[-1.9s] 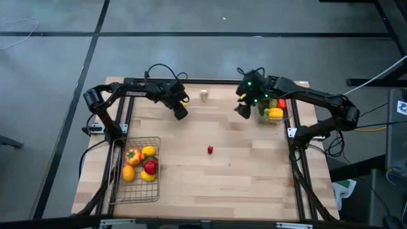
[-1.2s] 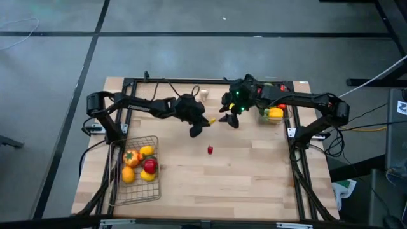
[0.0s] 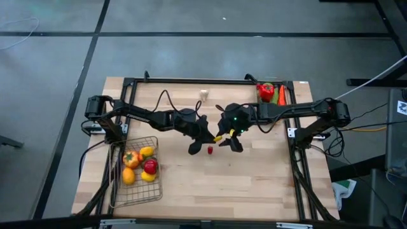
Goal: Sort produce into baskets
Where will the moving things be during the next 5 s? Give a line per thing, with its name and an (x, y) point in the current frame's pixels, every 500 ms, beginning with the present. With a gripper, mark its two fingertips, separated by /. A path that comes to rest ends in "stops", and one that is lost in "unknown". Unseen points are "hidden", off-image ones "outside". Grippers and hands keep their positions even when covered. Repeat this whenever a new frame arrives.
yellow baby corn: (217, 139) (218, 139) (218, 139) (218, 139) hidden hidden hidden hidden (259, 114) stops
robot's left gripper: (216, 140)/(216, 143) (216, 140)/(216, 143) (216, 140)/(215, 143) (217, 136)/(216, 143) (217, 136)/(215, 144) (216, 137)/(215, 144) (216, 137)/(215, 144) (216, 137)/(215, 144) (216, 136)/(215, 144) (216, 135)/(215, 142) (207, 122)/(208, 128)
robot's right gripper: (219, 146)/(216, 137) (218, 143)/(217, 138) (218, 141)/(217, 138) (225, 138)/(225, 135) (262, 109)/(262, 105) (270, 103)/(271, 100) (271, 102)/(272, 99) (269, 104)/(273, 97) (260, 113)/(264, 105) (238, 119)/(240, 110) (221, 141)/(219, 131)

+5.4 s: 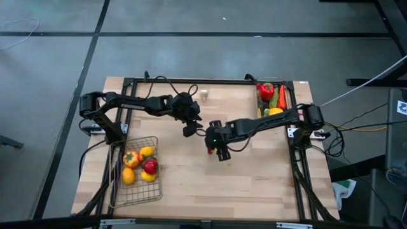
robot's left gripper: (202, 121)/(203, 127) (200, 122)/(201, 128) (201, 122)/(201, 128) (201, 122)/(201, 128) (201, 122)/(201, 128) (201, 122)/(201, 128) (201, 122)/(201, 128) (200, 122)/(201, 128) (200, 123)/(201, 130) (205, 128)/(205, 135) (207, 129)/(206, 136)
robot's right gripper: (212, 148)/(210, 139) (211, 155)/(206, 146) (211, 155)/(206, 147) (213, 154)/(208, 146) (213, 154)/(208, 146) (213, 153)/(209, 148) (213, 151)/(211, 146) (229, 137)/(226, 132) (244, 114)/(244, 109) (263, 109)/(265, 104) (270, 110)/(272, 105)

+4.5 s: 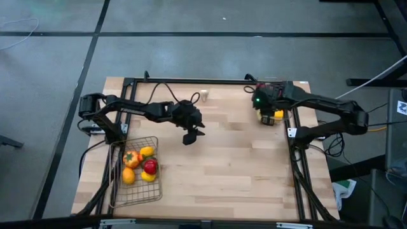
robot's left gripper: (205, 128)/(205, 135) (207, 129)/(206, 136) (207, 129)/(206, 136) (195, 118)/(194, 126) (167, 111)/(166, 115) (159, 119)/(159, 120) (158, 122)/(158, 122) (158, 123)/(158, 123) (158, 123)/(158, 123) (161, 124)/(161, 125) (161, 125)/(161, 125)
robot's right gripper: (263, 109)/(265, 104) (270, 110)/(272, 105) (271, 109)/(272, 105) (270, 110)/(274, 102) (270, 111)/(274, 101) (257, 101)/(264, 93) (227, 91)/(234, 85) (208, 91)/(216, 87) (203, 97)/(210, 93) (203, 99)/(210, 95) (202, 101)/(210, 98)

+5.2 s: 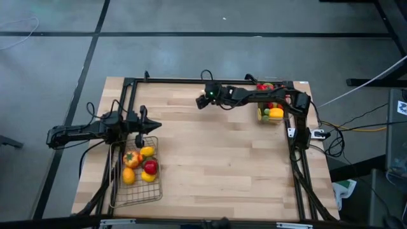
white garlic bulb: (204, 95) (204, 95) (204, 95) (204, 95) (204, 95) (204, 95) (205, 95) (213, 92) (223, 92) hidden hidden
robot's right gripper: (200, 98)/(208, 94) (202, 84)/(210, 82) (200, 87)/(208, 85) (201, 87)/(210, 86) (201, 93)/(209, 92) (200, 95)/(209, 94) (201, 95)/(207, 94) (204, 94)/(210, 91) (220, 95)/(225, 90) (231, 101)/(234, 93) (265, 110)/(270, 103)

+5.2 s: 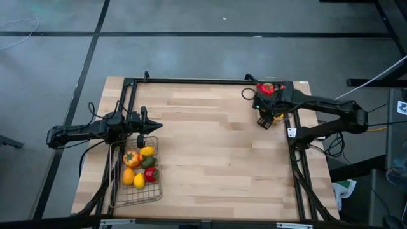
robot's right gripper: (266, 115)/(271, 108) (270, 110)/(275, 104) (270, 108)/(276, 101) (270, 109)/(277, 100) (268, 110)/(275, 101) (260, 112)/(265, 103) (244, 117)/(245, 110) (243, 117)/(243, 116) (246, 120)/(246, 120) (247, 127)/(247, 127) (247, 131)/(247, 131)

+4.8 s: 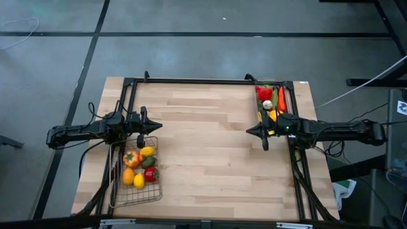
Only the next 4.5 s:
robot's right gripper: (246, 131)/(246, 130) (251, 132)/(251, 131) (253, 132)/(253, 132) (256, 135)/(256, 135) (258, 132)/(258, 132) (255, 131)/(255, 130) (255, 126)/(255, 125) stops

